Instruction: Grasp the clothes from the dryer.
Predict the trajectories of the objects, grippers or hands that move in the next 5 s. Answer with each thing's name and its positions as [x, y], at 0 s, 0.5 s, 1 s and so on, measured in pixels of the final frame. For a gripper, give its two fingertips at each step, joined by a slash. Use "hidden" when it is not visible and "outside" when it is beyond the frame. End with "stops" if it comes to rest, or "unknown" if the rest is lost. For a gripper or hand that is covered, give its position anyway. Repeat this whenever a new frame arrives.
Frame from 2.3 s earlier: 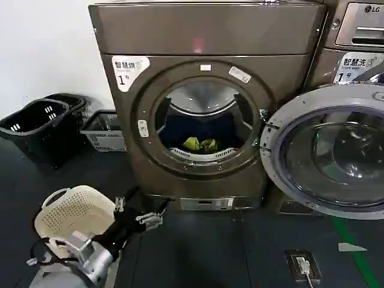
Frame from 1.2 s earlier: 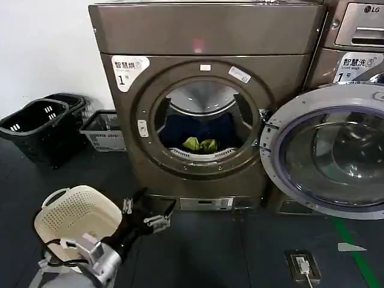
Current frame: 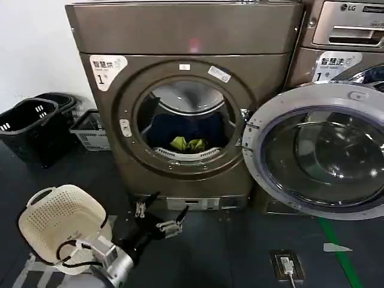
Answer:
yellow-green garment: [188, 145] [180, 145] [171, 145] [168, 145] [167, 146] [167, 147] [166, 151] [166, 155] [165, 159] [164, 163] [163, 169]
robot's left gripper: [164, 193]/[187, 203] [168, 195]/[190, 206] [168, 195]/[190, 205] [164, 193]/[187, 203] [163, 191]/[186, 201] [162, 191]/[184, 200] [157, 189]/[180, 198] [154, 187]/[176, 196] stops

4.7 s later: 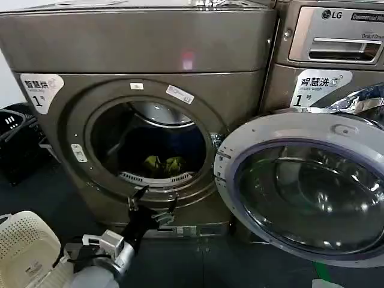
yellow-green garment: [164, 165] [163, 171] [162, 176] [161, 182] [161, 190] [160, 198] [160, 201] stops
robot's left gripper: [153, 186]/[176, 195] [153, 186]/[176, 195] [153, 185]/[176, 194] [152, 184]/[175, 193] [150, 183]/[173, 192] [146, 166]/[164, 180] [161, 153]/[170, 172] [171, 164]/[173, 185] [174, 176]/[174, 196] [167, 182]/[166, 202] [170, 191]/[169, 211]

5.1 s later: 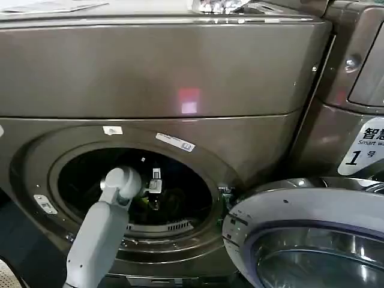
yellow-green garment: [160, 202] [160, 202] [160, 203] [160, 203] [162, 202] [164, 200] [167, 199] [175, 193] [174, 187] [171, 181] [165, 181]
robot's left gripper: [170, 193]/[168, 213] [167, 199]/[165, 218] [166, 199]/[164, 218] [168, 206]/[167, 217] [168, 212]/[168, 213] [170, 212]/[170, 212] [173, 211]/[173, 211] [181, 197]/[181, 197] [183, 169]/[183, 169] [178, 166]/[178, 166] [165, 169]/[165, 169]

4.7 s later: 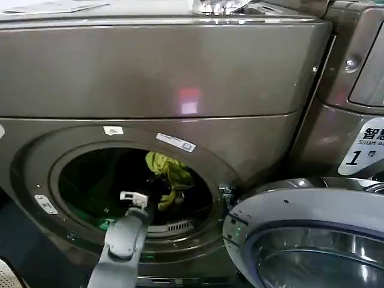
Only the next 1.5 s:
yellow-green garment: [169, 179] [162, 182] stops
robot's left gripper: [171, 168]/[171, 168] [163, 171]/[163, 171] stops

